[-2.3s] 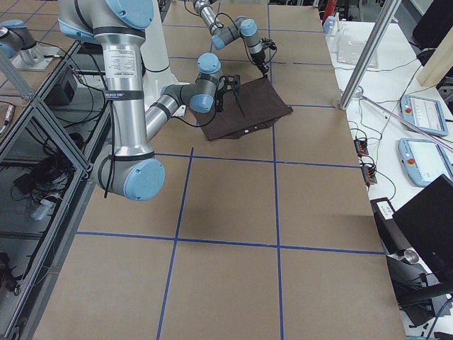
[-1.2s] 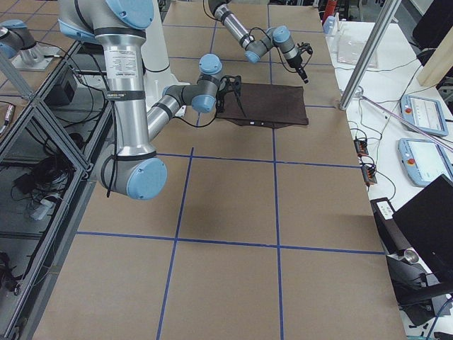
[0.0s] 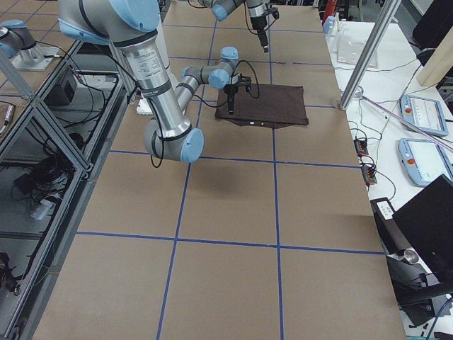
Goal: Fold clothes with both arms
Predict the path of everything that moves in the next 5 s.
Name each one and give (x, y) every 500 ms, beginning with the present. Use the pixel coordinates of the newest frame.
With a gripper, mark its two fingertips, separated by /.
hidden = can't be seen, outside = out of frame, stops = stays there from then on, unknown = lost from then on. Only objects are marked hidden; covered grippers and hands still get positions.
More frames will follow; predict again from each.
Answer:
robot's right gripper: (231, 103)/(231, 114) (222, 109)/(222, 118) (221, 111)/(220, 120) (220, 113)/(220, 122) (222, 115)/(222, 123) (226, 121)/(226, 129) (230, 122)/(232, 131) (241, 109)/(243, 119) (240, 115)/(242, 124) (237, 116)/(239, 126) (239, 119)/(240, 128)

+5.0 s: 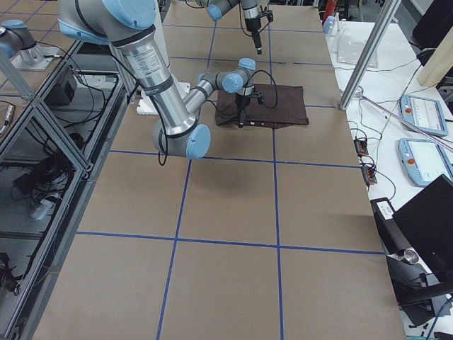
robot's left gripper: (258, 48)/(260, 55) (258, 48)/(260, 54) (255, 50)/(258, 56) (230, 68)/(236, 74) (215, 79)/(221, 85) (216, 83)/(221, 89) (216, 85)/(222, 91) (217, 88)/(221, 92) (218, 89)/(221, 92) stops
robot's right gripper: (239, 119)/(240, 128) (243, 127)/(244, 136) (245, 120)/(247, 131) (247, 100)/(249, 113) (246, 93)/(247, 107) stops

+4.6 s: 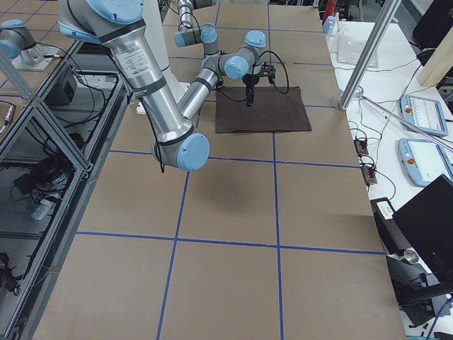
robot's right gripper: (247, 93)/(248, 106) (245, 92)/(244, 105) (236, 92)/(229, 104) (229, 107)/(219, 117) (226, 113)/(215, 122) (226, 115)/(215, 124) (226, 117)/(215, 126) (226, 118)/(215, 127) (225, 120)/(217, 126) (224, 121)/(220, 124) (225, 119)/(224, 120)

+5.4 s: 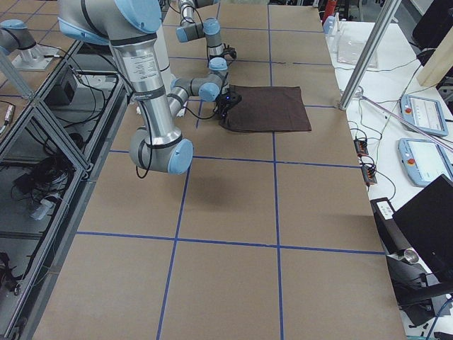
robot's left gripper: (223, 86)/(223, 86) (216, 83)/(217, 83) (210, 76)/(210, 76) (225, 71)/(225, 71) (254, 71)/(254, 71) (264, 76)/(264, 76) (292, 74)/(295, 74) (297, 66)/(305, 69) (285, 61)/(292, 64) (281, 55)/(287, 58) (281, 53)/(287, 55)
robot's right gripper: (225, 117)/(225, 118) (218, 111)/(217, 112) (210, 104)/(209, 105) (228, 99)/(228, 99) (254, 103)/(254, 104) (267, 104)/(267, 105) (292, 110)/(290, 112) (311, 110)/(301, 119) (305, 110)/(297, 122) (293, 106)/(289, 117) (286, 107)/(284, 116)

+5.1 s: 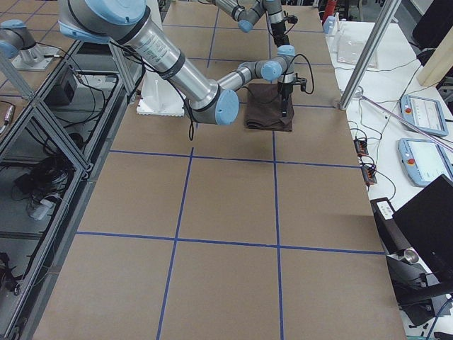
robot's left gripper: (281, 53)/(287, 55) (280, 53)/(286, 55) (280, 53)/(286, 55) (279, 52)/(285, 54) (277, 45)/(282, 47) (273, 19)/(275, 22) outside outside outside/(257, 0) stops
robot's right gripper: (285, 108)/(284, 117) (282, 116)/(284, 123) (283, 120)/(286, 127) (288, 125)/(292, 132) (298, 129)/(303, 140) (291, 143)/(295, 160) (271, 176)/(275, 198) (256, 188)/(258, 212) (245, 193)/(245, 217) (234, 200)/(233, 225) (235, 211)/(235, 237)

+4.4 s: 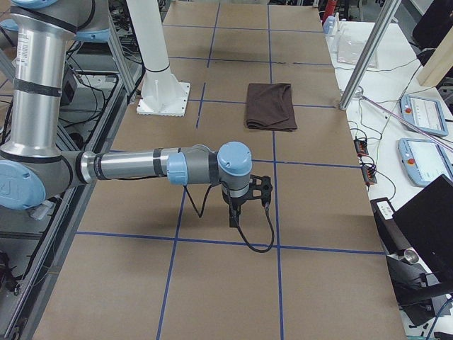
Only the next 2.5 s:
robot's right gripper: (236, 198)/(235, 223) (231, 210)/(231, 235) (249, 215)/(249, 240) stops

